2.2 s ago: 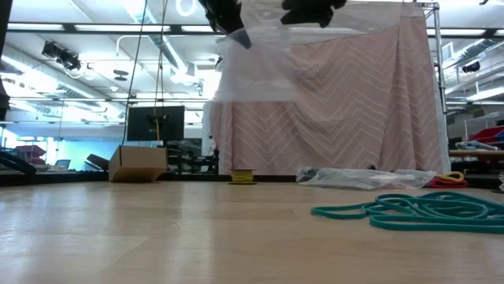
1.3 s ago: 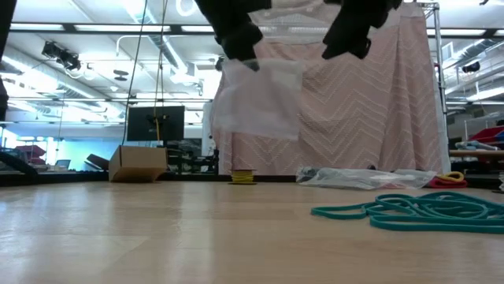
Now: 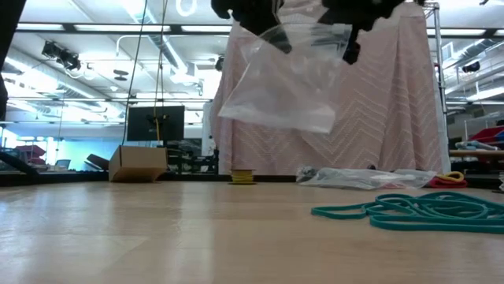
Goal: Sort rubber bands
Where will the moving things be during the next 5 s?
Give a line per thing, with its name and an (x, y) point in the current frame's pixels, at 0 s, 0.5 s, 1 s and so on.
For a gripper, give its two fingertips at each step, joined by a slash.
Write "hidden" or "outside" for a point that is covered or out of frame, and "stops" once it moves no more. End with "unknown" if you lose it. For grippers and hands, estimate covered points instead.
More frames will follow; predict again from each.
clear plastic zip bag: (287, 80) (279, 79) (276, 53) (290, 90) (310, 176) (302, 176) (294, 175) (295, 175) (297, 176) (299, 178) (302, 180)
robot's left gripper: (287, 52)/(287, 52) (283, 54)/(283, 54) (284, 9)/(284, 10) (269, 26)/(269, 25) (254, 43)/(255, 39) (273, 107)/(277, 100) (278, 63)/(283, 50) (250, 51)/(255, 38) (245, 54)/(250, 41) (238, 56)/(243, 43) (238, 55)/(243, 42)
robot's right gripper: (313, 33)/(312, 47) (297, 50)/(297, 57) (290, 42)/(290, 42) (290, 26)/(290, 26) (337, 72)/(337, 72) (324, 89)/(324, 89) (289, 96)/(285, 105) (289, 135)/(283, 150) (302, 147)/(295, 159) (290, 141)/(282, 153) (293, 156)/(283, 169)

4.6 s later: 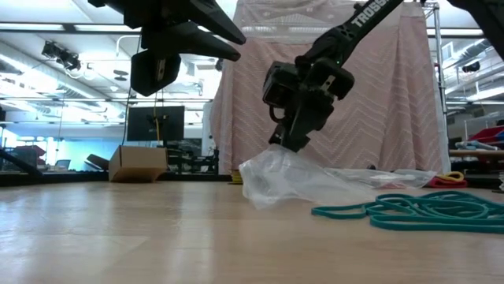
clear plastic zip bag: (299, 179) (303, 180) (307, 185) (309, 188) (309, 188) (309, 188) (309, 188) (309, 188) (309, 188) (309, 180) (299, 146)
green rubber band: (398, 207) (402, 207) (414, 210) (417, 211) (417, 211) (417, 211) (417, 211) (417, 211) (417, 211) (417, 211) (413, 212)
green rubber band: (443, 222) (443, 222) (455, 228) (459, 230) stops
robot's left gripper: (238, 57)/(243, 43) (237, 53)/(242, 39) (236, 54)/(241, 40) (221, 67)/(226, 54) (208, 111)/(213, 95) (233, 150)/(243, 126) (218, 164)/(231, 138) (224, 180)/(238, 157) (234, 179)/(246, 159) (248, 168)/(259, 149) (292, 134)/(300, 117)
robot's right gripper: (292, 137)/(283, 150) (294, 154)/(284, 167) (295, 145)/(285, 155) (301, 156)/(301, 156) (272, 105)/(272, 105) (296, 104)/(297, 105) (334, 122)/(335, 132) (331, 94)/(328, 109) (327, 148)/(325, 167) (309, 135)/(307, 162) (286, 115)/(285, 140)

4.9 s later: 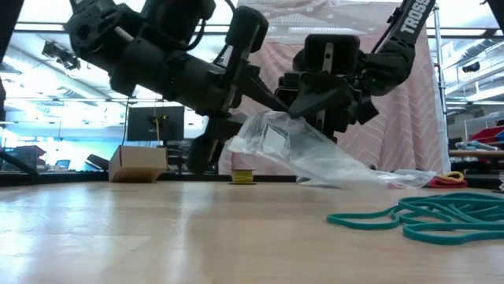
clear plastic zip bag: (303, 151) (280, 129) (257, 107) (234, 85) (239, 69) (245, 52) (256, 23) (269, 8) (276, 4) (267, 24) (248, 66)
robot's left gripper: (290, 136)/(298, 119) (297, 91)/(301, 80) (234, 77)/(234, 77) (267, 54)/(267, 54) (285, 43)/(285, 43) (263, 34)/(267, 20) (214, 26)/(223, 8) (241, 21)/(251, 0) (239, 5)/outside (231, 8)/(232, 6) (207, 34)/(207, 33)
robot's right gripper: (287, 116)/(286, 143) (281, 81)/(280, 83) (287, 47)/(284, 58) (288, 25)/(278, 47) (285, 40)/(284, 42) (279, 30)/(279, 30) (282, 10)/(282, 10) outside outside outside/(297, 0) outside/(269, 10)

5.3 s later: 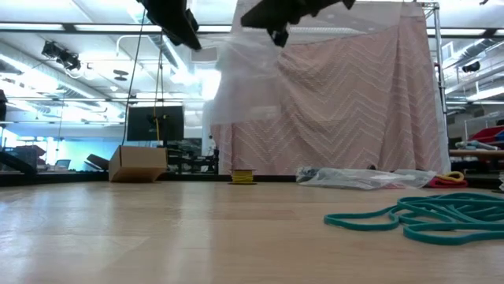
clear plastic zip bag: (242, 78) (240, 67) (248, 73) (236, 74) (223, 80) (227, 101) (230, 112) (231, 109) (232, 107) (231, 106) (224, 100)
green rubber band: (412, 212) (412, 212) (412, 212) (412, 212) (412, 212) (412, 212) (412, 212) (412, 212) (411, 212) (400, 211) (362, 201)
robot's left gripper: (199, 49)/(198, 48) (214, 37)/(214, 36) (219, 52)/(219, 50) (240, 45)/(239, 44) (242, 52)/(242, 50) (221, 64)/(221, 62) (206, 74)/(205, 73) (206, 69)/(205, 68) (207, 68)/(206, 67) (206, 69)/(206, 68) (200, 62)/(199, 61)
robot's right gripper: (244, 20)/(244, 21) (243, 39)/(243, 39) (243, 56)/(243, 56) (227, 53)/(226, 58) (224, 45)/(222, 70) (246, 43)/(246, 65) (303, 26)/(301, 48) (390, 132)/(382, 151) (442, 165)/(421, 177) (468, 234)/(460, 231) (343, 205)/(343, 205)

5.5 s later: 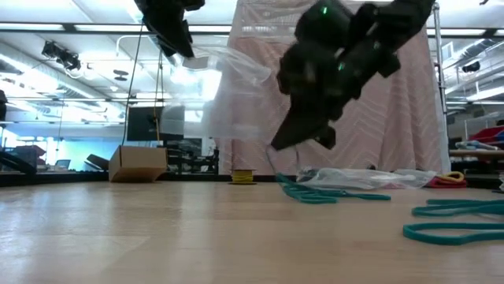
clear plastic zip bag: (217, 94) (217, 94) (217, 94) (217, 94) (217, 95) (217, 95) (217, 94) (224, 89) (234, 83) (244, 77) (262, 101)
green rubber band: (323, 192) (327, 196) (331, 201) stops
green rubber band: (462, 207) (462, 207) (462, 207) (413, 196) (363, 186) (326, 179) (335, 192) stops
green rubber band: (459, 230) (459, 230) (459, 230) (454, 228) (450, 226) (446, 224) (446, 224) (412, 189) (370, 145) (328, 101) (298, 40)
robot's left gripper: (191, 58)/(191, 57) (191, 58)/(191, 57) (192, 57)/(191, 56) (192, 58)/(192, 56) (193, 58)/(193, 57) (192, 59)/(192, 58) (191, 58)/(190, 57) (190, 58)/(189, 57) (191, 58)/(190, 57) (210, 47)/(210, 45) (229, 70)/(229, 68)
robot's right gripper: (273, 148)/(273, 148) (317, 95)/(314, 106) outside/(460, 196) (444, 229)/(441, 229) (294, 156)/(294, 156) (313, 112)/(308, 123) (493, 171)/(437, 194) outside/(459, 256) (408, 199)/(408, 199) (336, 55)/(336, 55) outside

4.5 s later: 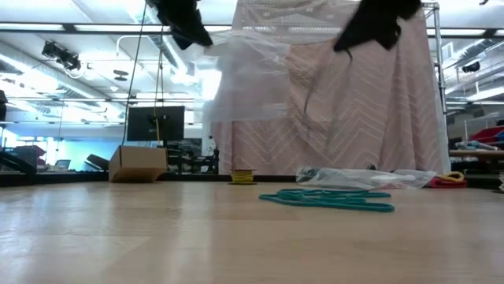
clear plastic zip bag: (244, 77) (262, 101) (296, 86) (297, 85) (298, 84) (298, 84) (299, 84) (292, 89) stops
green rubber band: (328, 101) (298, 40) (309, 11) (300, 6) (300, 13) (302, 24) (305, 34) (302, 41) (300, 49) (295, 61) (295, 65)
robot's left gripper: (210, 47)/(210, 45) (229, 70)/(229, 68) (256, 56)/(255, 55) (255, 54)/(255, 52) (256, 52)/(256, 50) (258, 50)/(258, 48) (256, 53)/(256, 51) (253, 57)/(253, 55) stops
robot's right gripper: (336, 55)/(336, 55) outside outside outside outside outside outside (300, 13)/(300, 13) (299, 9)/(299, 9) (295, 18)/(295, 18) (297, 24)/(297, 25)

